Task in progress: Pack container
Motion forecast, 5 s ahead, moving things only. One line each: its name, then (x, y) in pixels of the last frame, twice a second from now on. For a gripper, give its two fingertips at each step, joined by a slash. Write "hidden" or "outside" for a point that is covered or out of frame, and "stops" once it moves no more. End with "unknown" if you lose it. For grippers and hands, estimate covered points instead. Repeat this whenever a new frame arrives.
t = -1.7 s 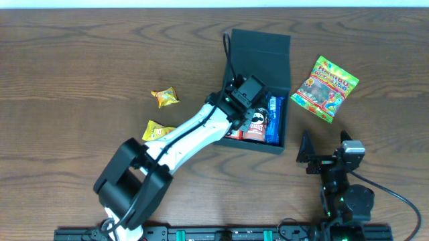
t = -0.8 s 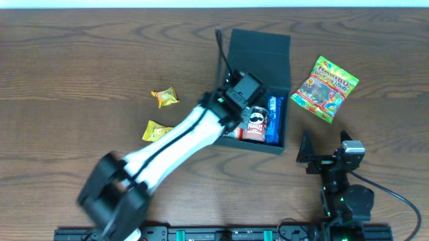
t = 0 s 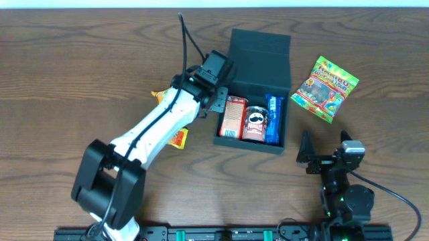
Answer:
dark box with hinged lid: (255, 92) (255, 92) (253, 92) (247, 86) (242, 81) stops
red carton: (233, 118) (233, 118) (230, 116) (226, 112) (225, 108) stops
small Pringles can: (255, 124) (255, 124) (251, 123) (247, 117) (247, 111) stops
blue snack packet: (273, 119) (273, 119) (270, 119) (265, 112) (263, 104) stops
robot's left gripper: (202, 95)/(219, 99) (208, 99)/(223, 103) (214, 104)/(220, 106) (211, 100)/(211, 100) (209, 99)/(209, 99) (198, 98)/(214, 97) (198, 82)/(210, 82) (134, 89)/(154, 89) (71, 131)/(111, 116) (80, 130)/(111, 111) (86, 128)/(115, 110)
robot's right gripper: (306, 131)/(340, 131) (306, 131)/(340, 131) (306, 131)/(340, 131) (306, 131)/(340, 131) (306, 131)/(340, 131) (306, 131)/(340, 131) (306, 131)/(340, 131) (306, 131)/(340, 131) (306, 131)/(340, 131) (306, 133)/(340, 133) (344, 116)/(383, 130)

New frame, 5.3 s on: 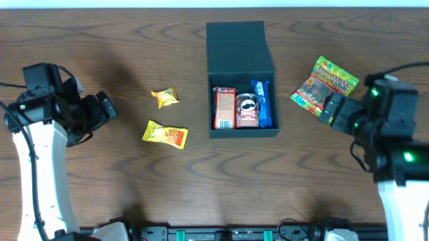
robot's right gripper: (328, 97)/(366, 110) (287, 106)/(322, 108) (214, 104)/(245, 87) (175, 87)/(200, 66) (155, 89)/(186, 90) (156, 84)/(176, 106) (159, 82)/(172, 106) (159, 85)/(169, 106) (159, 92)/(165, 103) (161, 94)/(165, 101) (162, 94)/(168, 98)

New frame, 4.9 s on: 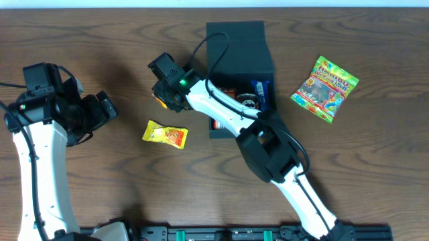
small yellow candy packet: (166, 96) hidden hidden hidden (243, 90) hidden (243, 89) stops
robot's right gripper: (162, 94)/(167, 99) (174, 83)/(180, 83) (210, 77)/(216, 73) (243, 75)/(246, 72) (244, 91)/(246, 86) (250, 87)/(252, 83) (248, 91)/(251, 83) (251, 86)/(253, 83) (236, 84)/(236, 84) (240, 88)/(240, 88) (246, 81)/(246, 81)

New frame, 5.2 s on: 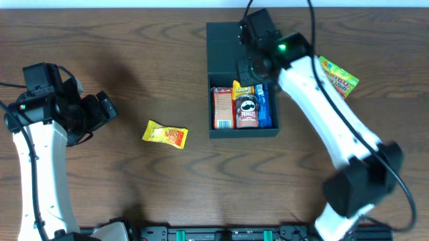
long yellow and orange snack packet: (165, 135) (165, 135) (165, 135) (165, 135) (165, 135) (165, 135) (165, 133) (165, 132) (166, 126) (181, 94) (216, 62)
robot's right gripper: (249, 75)/(249, 75) (205, 131)/(215, 115) (185, 146)/(183, 121) (166, 148)/(162, 126) (160, 141)/(158, 120) (164, 145)/(164, 125) (166, 142)/(167, 126) (167, 137)/(168, 129) (167, 131)/(167, 128) (179, 95)/(179, 94) (216, 64)/(216, 64)

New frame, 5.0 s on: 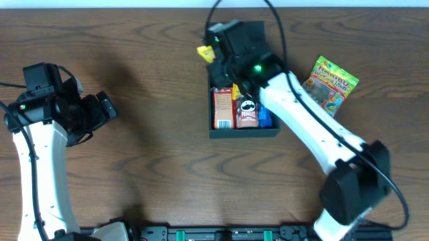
long yellow and orange snack packet: (216, 62) (259, 96) (265, 106) stops
robot's right gripper: (216, 64)/(216, 64) (259, 96)/(261, 96) (266, 107)/(271, 107) (268, 107)/(271, 107) (269, 103)/(271, 104) (265, 104)/(265, 104) (264, 108)/(264, 108) (272, 120)/(272, 120) (270, 120)/(270, 120) (273, 113)/(273, 113) (311, 98)/(330, 111)

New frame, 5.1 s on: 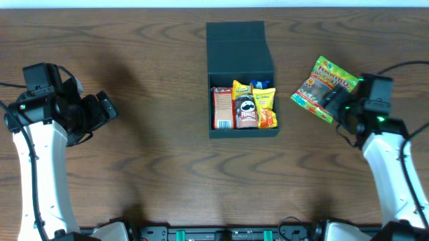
green Haribo bag: (324, 89) (324, 89) (324, 89) (324, 89) (324, 88) (325, 90) (325, 96) (287, 82) (246, 89) (232, 97) (234, 103)
robot's right gripper: (325, 95)/(342, 111) (325, 88)/(343, 110) (341, 96)/(354, 111) (336, 99)/(344, 108) (334, 99)/(338, 103) (336, 102)/(336, 102) (338, 95)/(338, 95) (293, 74)/(293, 74) (235, 81)/(235, 81) (224, 91)/(224, 91) (235, 111)/(235, 111)

